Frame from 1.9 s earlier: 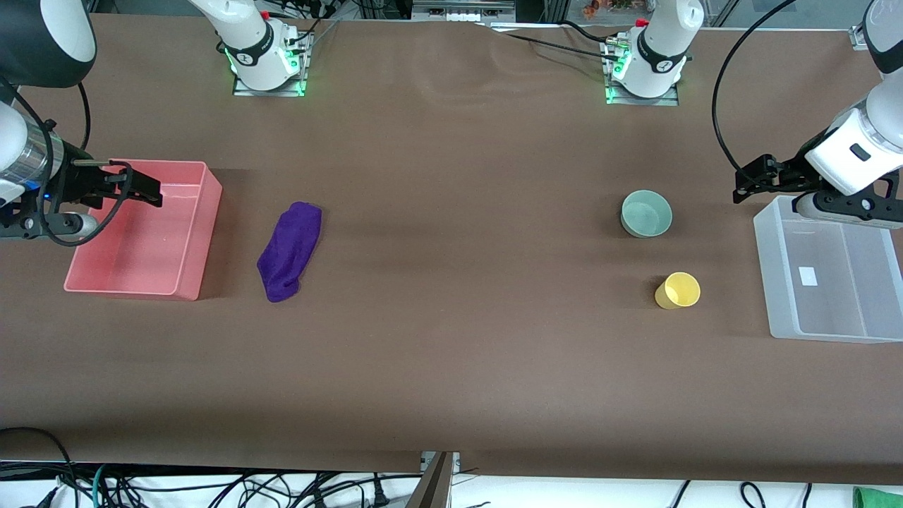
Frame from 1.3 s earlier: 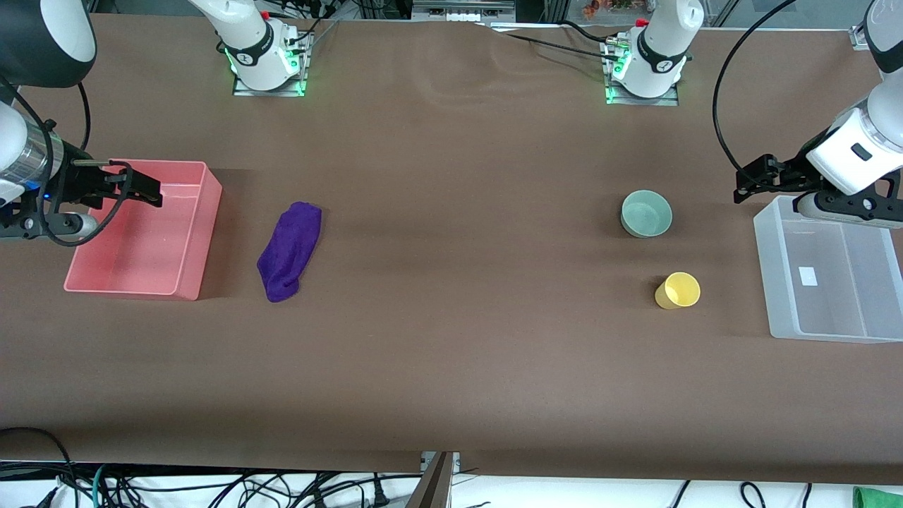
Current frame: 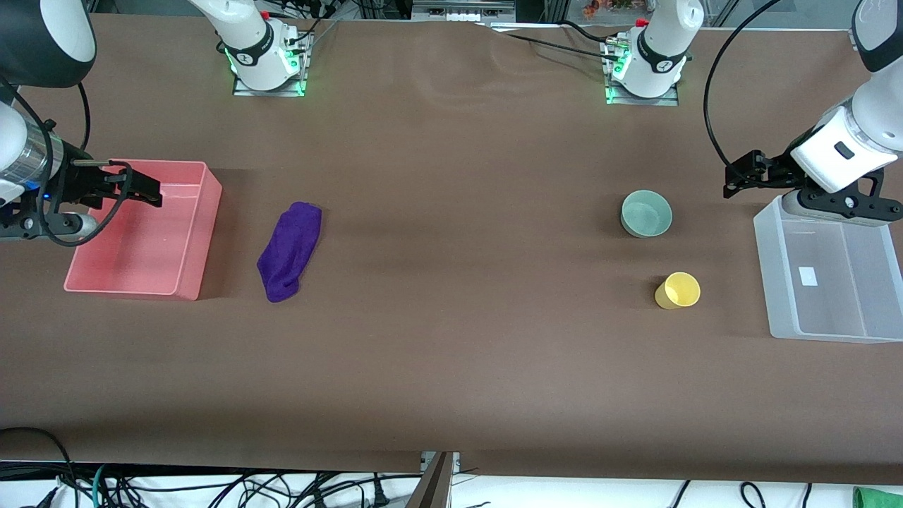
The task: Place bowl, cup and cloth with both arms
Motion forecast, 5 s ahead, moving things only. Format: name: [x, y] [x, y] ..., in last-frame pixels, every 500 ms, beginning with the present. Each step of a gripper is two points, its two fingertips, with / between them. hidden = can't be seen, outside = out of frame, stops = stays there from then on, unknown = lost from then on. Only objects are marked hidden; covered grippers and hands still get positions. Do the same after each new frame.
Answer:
purple cloth: [289, 250] [289, 250] [289, 250] [289, 250] [289, 250] [289, 250] [287, 250] [270, 253] [252, 257] [157, 231] [139, 217]
green bowl: [646, 213] [646, 213] [646, 213] [646, 213] [646, 213] [646, 213] [652, 214] [726, 217] [799, 221] [827, 255] [825, 264]
robot's left gripper: [727, 193]/[780, 201] [728, 192]/[781, 200] [721, 183]/[772, 191] [678, 201]/[722, 209] [654, 214]/[692, 223] [648, 216]/[675, 222] [659, 221]/[661, 222] [704, 218]/[705, 218] [826, 232]/[827, 232] [857, 268]/[858, 269] [842, 276]/[852, 281]
robot's right gripper: [103, 204]/[158, 201] [103, 205]/[157, 203] [105, 206]/[159, 204] [159, 222]/[209, 217] [225, 243]/[267, 240] [260, 238]/[296, 237] [270, 235]/[299, 234] [284, 239]/[289, 239] [246, 242]/[251, 242] [143, 216]/[148, 216] [113, 197]/[118, 197]

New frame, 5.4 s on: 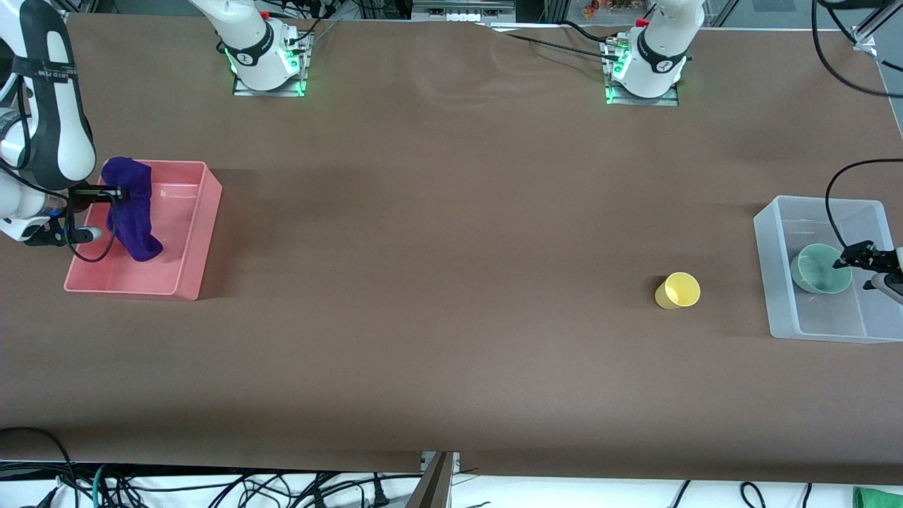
purple cloth: [131, 207] [157, 230] stops
yellow cup: [677, 291] [677, 291] [677, 291] [689, 282] [722, 268] [823, 236] [833, 247] [828, 259] stops
robot's left gripper: [836, 266]/[864, 284] [774, 275]/[812, 300] [695, 284]/[725, 298] [683, 293]/[690, 296] [727, 273]/[728, 273] [849, 244]/[851, 245] [850, 256]/[852, 257] [841, 242]/[867, 264] [802, 219]/[850, 245] [746, 201]/[802, 215] [728, 198]/[784, 201]
robot's right gripper: [117, 195]/[126, 195] [95, 219]/[136, 212] [128, 224]/[176, 204] [124, 218]/[174, 203] [114, 217]/[167, 207] [68, 207]/[128, 199] [64, 199]/[124, 191] stops

